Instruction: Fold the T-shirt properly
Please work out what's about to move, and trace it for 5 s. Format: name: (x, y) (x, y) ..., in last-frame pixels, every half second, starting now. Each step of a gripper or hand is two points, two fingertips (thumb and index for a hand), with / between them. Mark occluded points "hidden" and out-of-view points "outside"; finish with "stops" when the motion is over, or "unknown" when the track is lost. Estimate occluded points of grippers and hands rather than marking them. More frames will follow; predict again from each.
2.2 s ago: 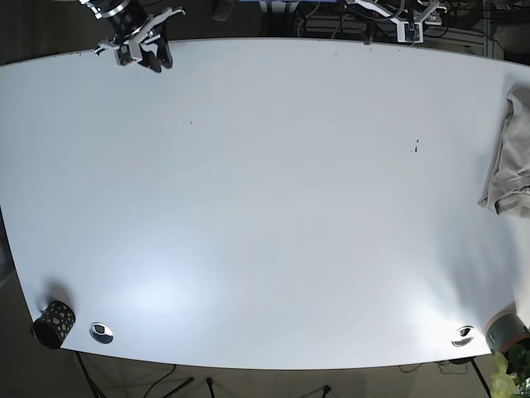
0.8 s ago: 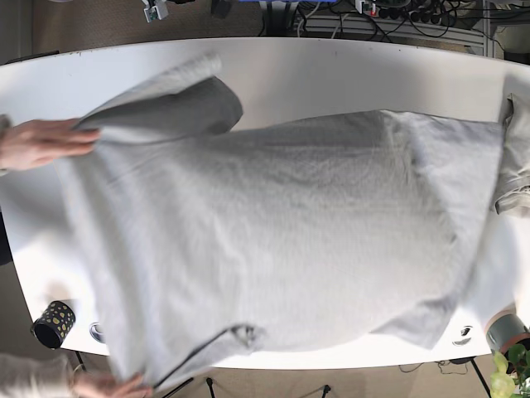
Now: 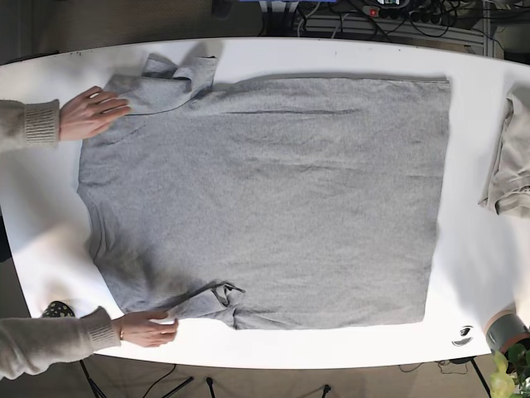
hand on the left: (110, 126)/(130, 110) (130, 140)/(153, 109) (111, 171)/(135, 142) (95, 175)/(120, 153) (72, 195)/(96, 190) outside outside outside outside outside outside
hand on the right: (168, 314)/(177, 323) (190, 318)/(200, 323) (166, 312)/(187, 321) (152, 337)/(173, 348) (79, 340)/(90, 344) (22, 278)/(28, 309) outside outside outside outside outside
robot's left gripper: outside outside (404, 1)/outside (407, 45)/(367, 44) (410, 65)/(368, 64) (416, 83)/(372, 81) (423, 90)/(380, 91) (439, 93)/(399, 96) (460, 101)/(422, 110) (476, 90)/(443, 103) (470, 83)/(440, 92)
robot's right gripper: outside outside outside (136, 43)/(127, 45) (143, 69)/(126, 73) (153, 91)/(132, 95) (108, 97)/(92, 95) (105, 88)/(92, 83) (131, 90)/(119, 85) (133, 86)/(132, 86) (130, 92)/(129, 92)

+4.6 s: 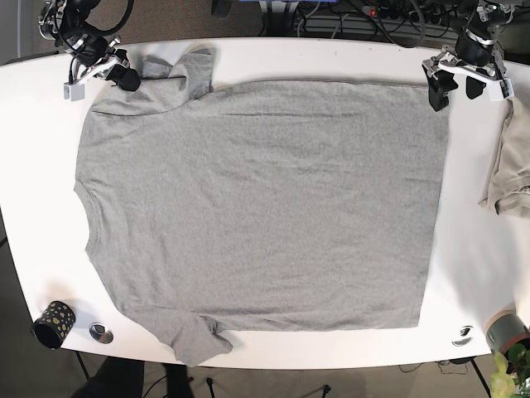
grey T-shirt: (255, 204) (255, 204) (255, 204) (255, 204) (262, 193) (273, 180) (274, 186) (271, 204) (269, 212) stops
robot's left gripper: (474, 92)/(442, 102) (466, 78)/(437, 88) (441, 92)/(419, 97) (426, 93)/(426, 93) (438, 86)/(438, 86) (461, 71)/(461, 71) (450, 140)/(449, 140) (448, 198)/(447, 198) (446, 218)/(446, 218) (448, 220)/(422, 215) (462, 187)/(436, 179)
robot's right gripper: (132, 88)/(131, 87) (129, 91)/(129, 91) (130, 90)/(129, 90) (130, 89)/(130, 89) (131, 81)/(130, 80) (141, 65)/(140, 65) (124, 121)/(123, 121) (120, 160)/(119, 160) (127, 183)/(126, 183) (123, 178)/(102, 178) (110, 144)/(84, 146)

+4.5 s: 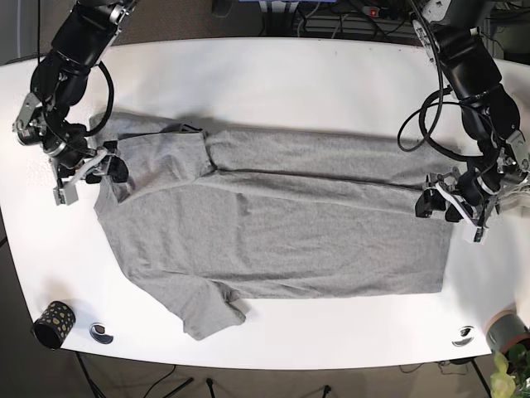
grey T-shirt: (269, 213) (269, 213) (269, 213) (269, 212) (271, 209) (279, 164) (281, 152) stops
robot's left gripper: (448, 220)/(422, 215) (462, 187)/(436, 179) (466, 180)/(440, 173) (458, 181)/(435, 177) (445, 167)/(444, 167) (462, 124)/(461, 123) (475, 118)/(463, 114) (476, 158)/(454, 150) (483, 206)/(460, 202) (498, 224)/(477, 225) (504, 229)/(477, 232)
robot's right gripper: (123, 178)/(102, 178) (110, 144)/(84, 146) (110, 139)/(83, 141) (118, 139)/(93, 139) (107, 137)/(104, 137) (105, 100)/(102, 101) (117, 89)/(96, 93) (117, 124)/(88, 130) (125, 179)/(98, 185) (132, 219)/(108, 222) (147, 228)/(126, 229)

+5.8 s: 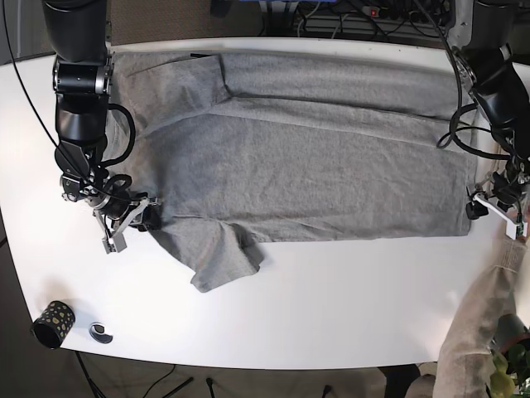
robot's left gripper: (498, 217)/(472, 220) (488, 225)/(463, 228) (477, 226)/(453, 232) (456, 226)/(454, 227) (459, 233)/(458, 233) (464, 233)/(463, 233) (467, 232)/(466, 232) (466, 230)/(464, 230) (465, 227)/(463, 227) (467, 238)/(466, 238) (479, 235)/(478, 235)
robot's right gripper: (156, 227)/(150, 227) (156, 226)/(153, 226) (156, 226)/(153, 226) (156, 226)/(153, 226) (155, 233)/(152, 234) (147, 230)/(144, 231) (157, 235)/(130, 239) (170, 231)/(144, 236) (159, 235)/(158, 235) (153, 237)/(152, 238) (131, 219)/(130, 219)

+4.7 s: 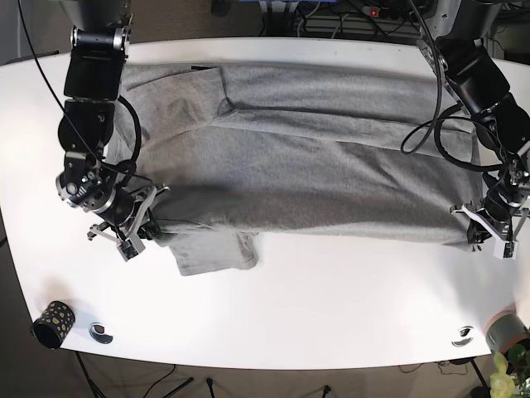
grey T-shirt: (286, 156) (284, 145) (282, 127) (280, 124) stops
robot's left gripper: (474, 241)/(473, 241) (476, 227)/(475, 226) (484, 183)/(483, 183) (477, 151)/(475, 151) (486, 156)/(459, 151) (470, 154)/(444, 147) (476, 137)/(451, 132) (474, 136)/(449, 132) (474, 141)/(448, 137) (474, 142)/(448, 137) (475, 148)/(449, 144)
robot's right gripper: (152, 234)/(151, 234) (133, 202)/(132, 202) (131, 156)/(130, 156) (133, 125)/(125, 128) (146, 133)/(113, 140) (161, 178)/(131, 186) (180, 175)/(153, 184) (199, 179)/(179, 185) (185, 187)/(184, 187) (169, 147)/(167, 147) (145, 126)/(133, 130)

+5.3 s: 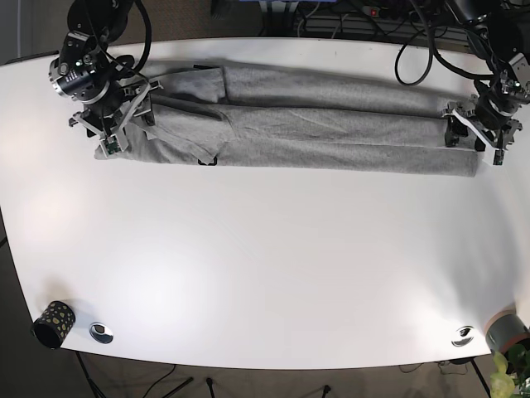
grey T-shirt: (282, 121) (282, 121) (285, 137) (286, 149) (287, 162) (288, 172) (288, 172) (283, 172) (267, 172) (252, 172) (246, 172)
robot's left gripper: (476, 150)/(451, 146) (450, 168)/(423, 159) (448, 162)/(423, 156) (450, 187)/(425, 183) (492, 172)/(463, 177) (476, 171)/(450, 179) (457, 174)/(455, 175) (419, 200)/(416, 198) (333, 191)/(330, 189) (309, 192)/(289, 175) (327, 215)/(303, 198)
robot's right gripper: (146, 123)/(121, 131) (158, 116)/(133, 123) (165, 136)/(142, 140) (164, 179)/(143, 181) stops

